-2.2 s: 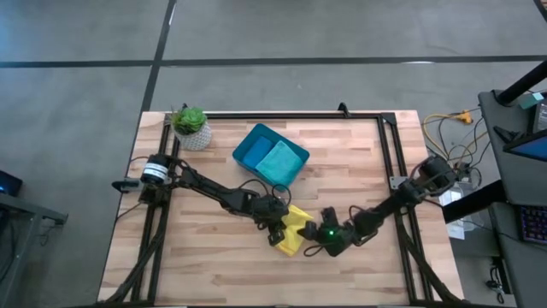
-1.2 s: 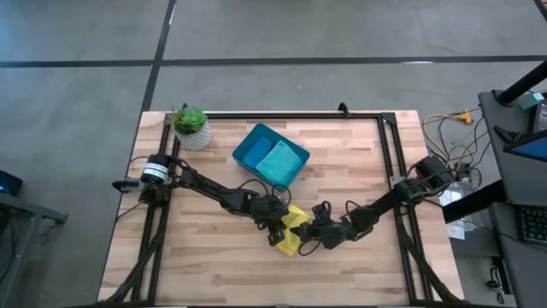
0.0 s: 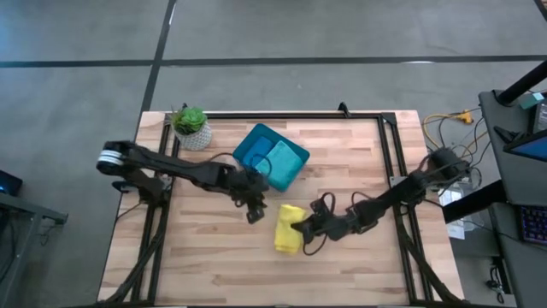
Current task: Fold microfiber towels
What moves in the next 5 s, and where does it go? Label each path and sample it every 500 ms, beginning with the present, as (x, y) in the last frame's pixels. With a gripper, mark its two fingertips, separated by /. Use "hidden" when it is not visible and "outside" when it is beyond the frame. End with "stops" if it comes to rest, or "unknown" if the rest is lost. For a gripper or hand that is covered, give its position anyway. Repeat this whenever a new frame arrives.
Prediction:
yellow microfiber towel: (290, 228) (282, 179) (251, 136) (251, 142) (257, 149) (261, 152) (262, 152) (264, 151) (263, 148) (263, 138) (264, 135)
blue plastic basket: (271, 157) (271, 157) (271, 157) (271, 157) (271, 157) (271, 157) (271, 157) (270, 157) (271, 153) (273, 141) (273, 137)
teal microfiber towel: (279, 163) (279, 163) (279, 163) (279, 163) (279, 163) (279, 163) (279, 163) (279, 163) (281, 158) (284, 142) (285, 138)
robot's left gripper: (266, 199)/(268, 206) (235, 179)/(238, 185) (223, 179)/(226, 186) (224, 179)/(227, 185) (227, 178)/(230, 185) (228, 179)/(231, 186) (235, 178)/(238, 184) (242, 185)/(242, 185) (243, 180)/(243, 181) (246, 171)/(246, 171) (245, 171)/(245, 171)
robot's right gripper: (291, 225)/(292, 225) (286, 177)/(286, 177) (257, 134)/(257, 134) (256, 138)/(256, 138) (265, 148)/(265, 148) (266, 150)/(273, 150) (288, 146)/(294, 143) (271, 182)/(271, 182) (279, 184)/(279, 184) (290, 164)/(290, 164) (290, 158)/(290, 158)

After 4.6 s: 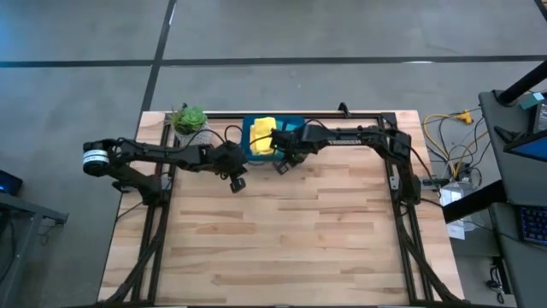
robot's left gripper: (246, 170)/(246, 171) (245, 171)/(245, 172) (233, 121)/(233, 121) (176, 110)/(176, 110) (176, 125)/(176, 125) (196, 142)/(196, 142) (212, 157)/(212, 157) (221, 174)/(221, 174) (222, 176)/(222, 176) stops
robot's right gripper: (292, 161)/(292, 161) (278, 165)/(278, 165) (308, 118)/(308, 118) (418, 102)/(418, 102) (416, 120)/(416, 120) (391, 129)/(391, 129) (373, 138)/(372, 138) (347, 161)/(347, 161) stops

